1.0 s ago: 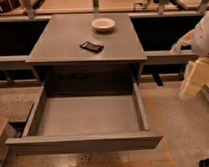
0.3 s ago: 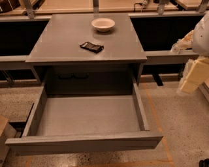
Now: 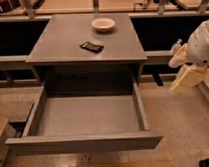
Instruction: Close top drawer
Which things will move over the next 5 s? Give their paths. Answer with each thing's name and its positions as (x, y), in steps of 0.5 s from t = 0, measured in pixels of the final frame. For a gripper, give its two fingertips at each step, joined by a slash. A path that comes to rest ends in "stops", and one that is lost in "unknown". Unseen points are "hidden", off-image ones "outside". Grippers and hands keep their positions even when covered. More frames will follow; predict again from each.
grey top drawer: (89, 106) (89, 106) (89, 106) (89, 106) (89, 106) (89, 106) (89, 99) (89, 97) (89, 93) (89, 90) (89, 86)
robot gripper: (170, 65)/(171, 91) (158, 94)/(159, 101) (153, 107)/(154, 110) (150, 115)/(151, 117) (144, 130)/(146, 133) (145, 143)/(146, 146) (141, 142)/(143, 144) (140, 139)/(142, 142) (137, 130)/(138, 132) (134, 117)/(135, 120) (134, 111)/(135, 113)

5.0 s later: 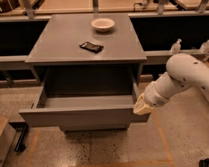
grey top drawer: (89, 86) (89, 82) (89, 74) (89, 72) (89, 69) (89, 66) (89, 65) (89, 64) stops
robot gripper: (134, 111)/(135, 113) (131, 106)/(133, 109) (128, 100)/(130, 103) (128, 100)/(129, 102) (126, 97)/(127, 99) (124, 93)/(125, 95) (122, 91)/(124, 93) (121, 88)/(122, 91) (120, 88)/(121, 90) (120, 87)/(122, 94) (120, 83)/(124, 105)

